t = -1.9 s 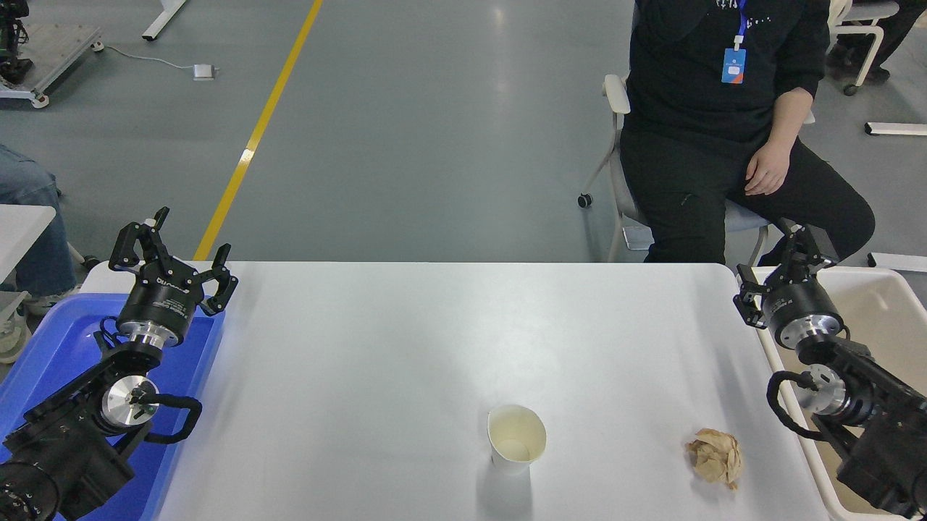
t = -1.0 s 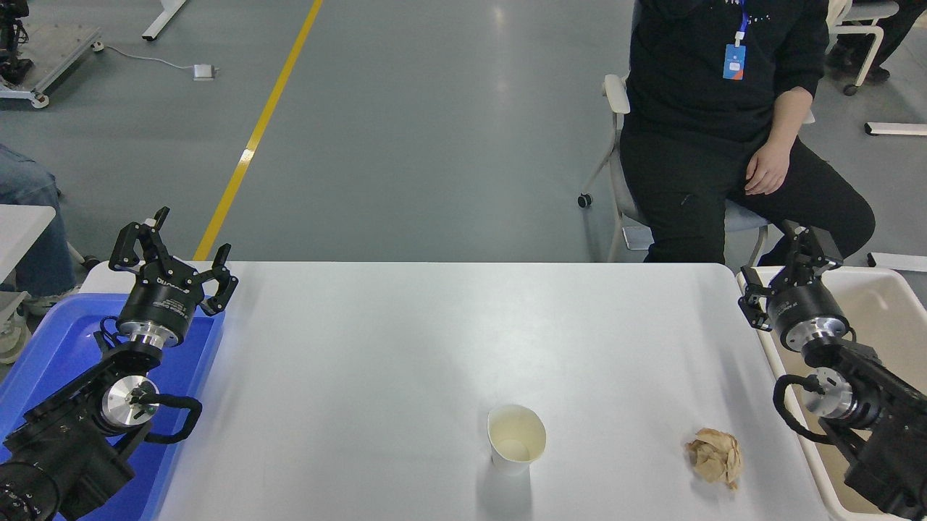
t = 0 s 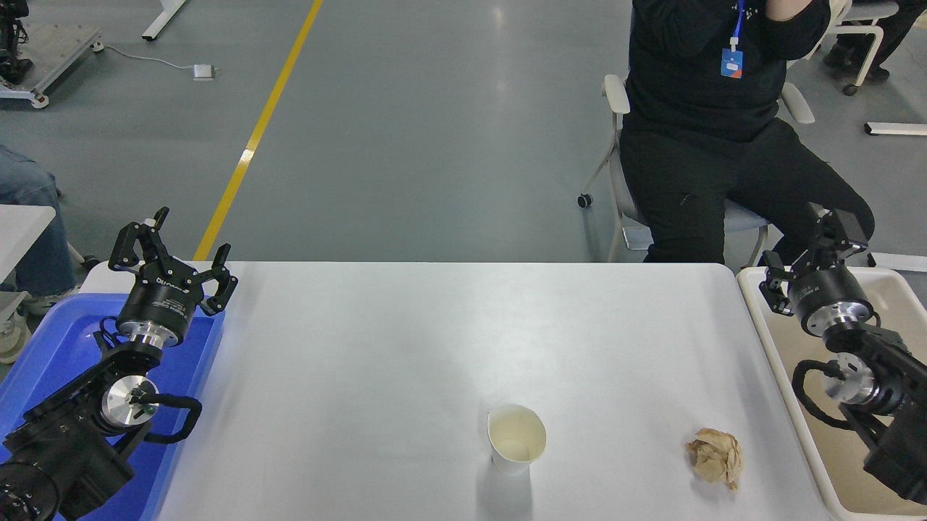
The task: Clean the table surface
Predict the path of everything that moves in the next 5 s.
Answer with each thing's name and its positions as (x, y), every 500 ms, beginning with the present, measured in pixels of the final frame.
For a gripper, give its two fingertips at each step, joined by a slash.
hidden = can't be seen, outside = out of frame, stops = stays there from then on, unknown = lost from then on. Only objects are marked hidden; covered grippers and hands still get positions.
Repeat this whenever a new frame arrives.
white paper cup: (516, 440) (516, 440) (516, 440) (516, 440) (516, 440) (516, 440) (516, 440) (518, 439) (537, 441) (539, 434) (534, 403)
robot's right gripper: (813, 202)/(772, 246) (777, 177)/(754, 225) (712, 148)/(734, 187) (619, 192)/(663, 189) (541, 249)/(579, 217) (488, 366)/(511, 315) (505, 426)/(525, 375) (525, 439)/(544, 395) (547, 424)/(547, 424) (552, 432)/(552, 432) (541, 405)/(541, 405)

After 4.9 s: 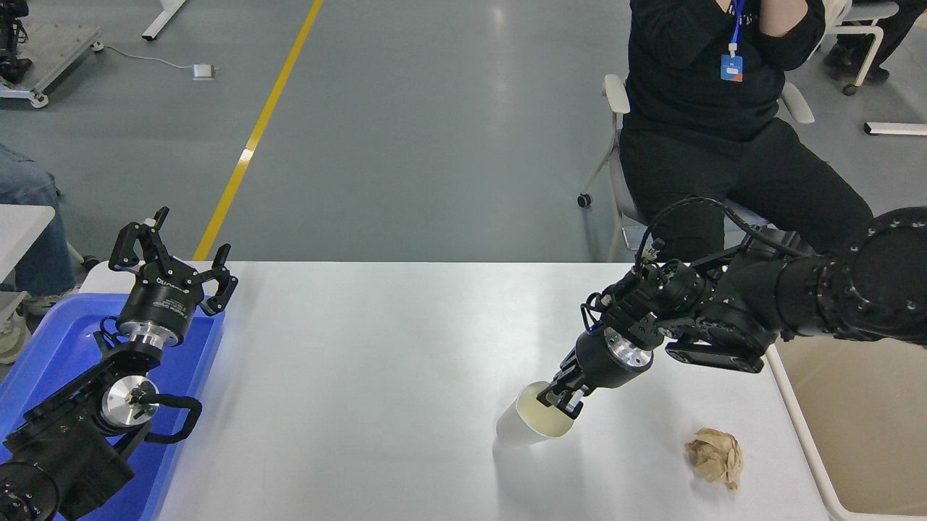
white paper cup: (536, 415) (529, 355) (517, 264) (605, 146) (841, 179) hidden hidden (904, 371) (872, 390) hidden hidden
robot's right gripper: (544, 414)/(544, 414) (539, 350)/(539, 350) (531, 261)/(531, 261) (631, 143)/(631, 143) (845, 174)/(845, 174) outside outside (916, 388)/(916, 388) (886, 403)/(886, 403) (861, 383)/(906, 410) (855, 342)/(913, 375)

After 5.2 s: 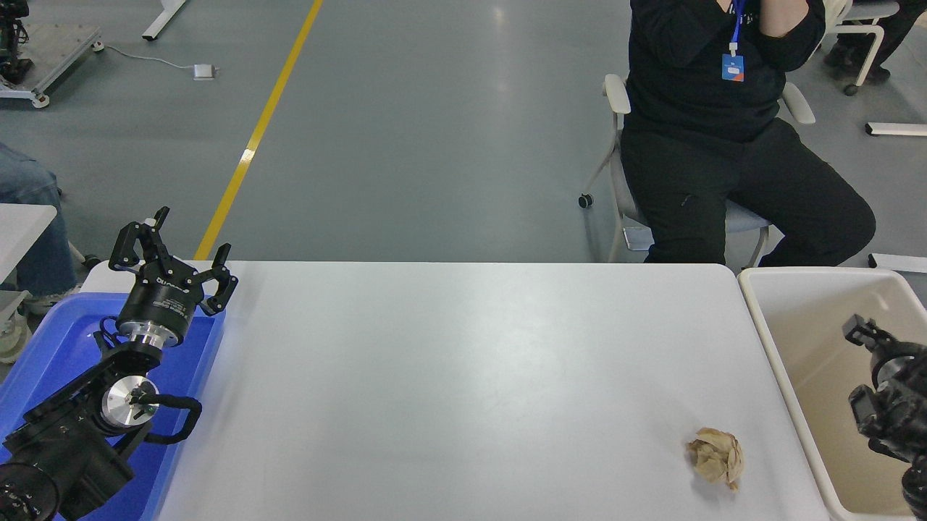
robot's right gripper: (877, 300)/outside (926, 157)/outside (922, 51)/(881, 119) (896, 8)/(835, 78) (822, 130)/(771, 179) (772, 186)/(728, 228) (777, 179)/(732, 222) (800, 155)/(756, 200) (817, 119)/(808, 172) (734, 192)/(783, 205) (695, 278)/(740, 266)

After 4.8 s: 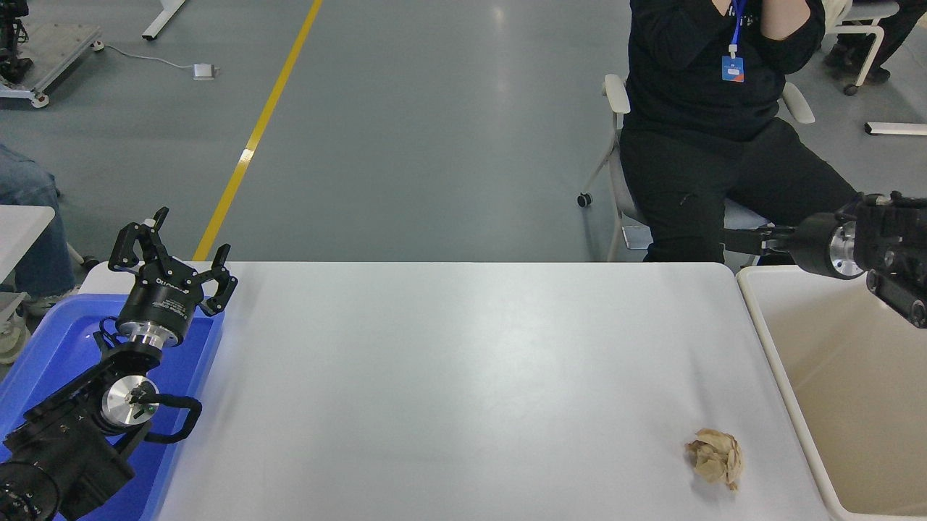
crumpled brown paper ball: (716, 457) (716, 457) (716, 457) (716, 456) (716, 454) (717, 445) (713, 436) (685, 344) (687, 224) (805, 186) (900, 198)
robot's right gripper: (714, 242)/(763, 237) (696, 362)/(736, 341) (722, 460)/(758, 433) (720, 482)/(754, 454) (706, 480)/(739, 451) (707, 467)/(725, 452) (712, 455)/(712, 455) (666, 382)/(666, 382) (676, 219)/(676, 219) (796, 142)/(796, 142) (908, 206)/(908, 206)

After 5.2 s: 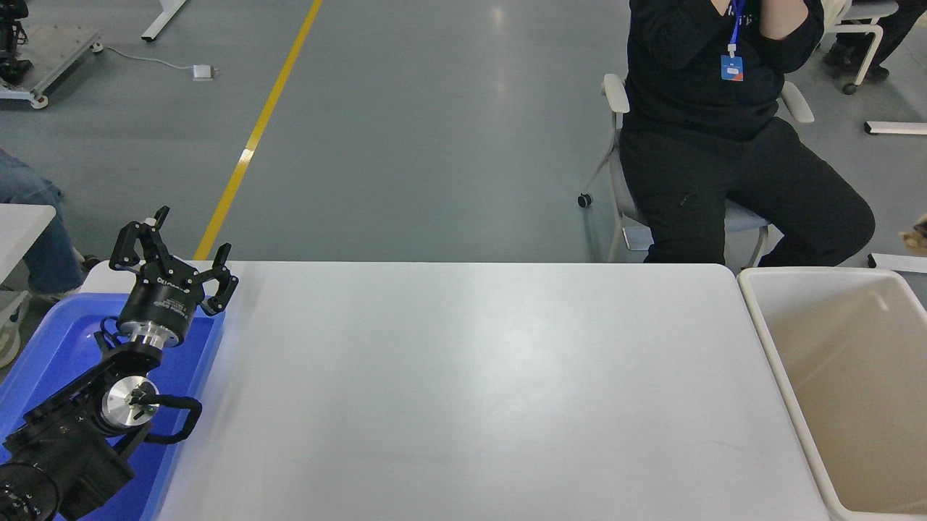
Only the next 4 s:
crumpled brown paper ball: (923, 234) (917, 319) (867, 371) (861, 383) hidden hidden hidden hidden hidden
robot's right gripper: outside outside (860, 368)/(860, 368) (843, 362)/(869, 394) (846, 343)/(886, 391) (907, 238)/outside (886, 52)/(859, 120) (813, 67)/(766, 124) (758, 182)/(716, 224)

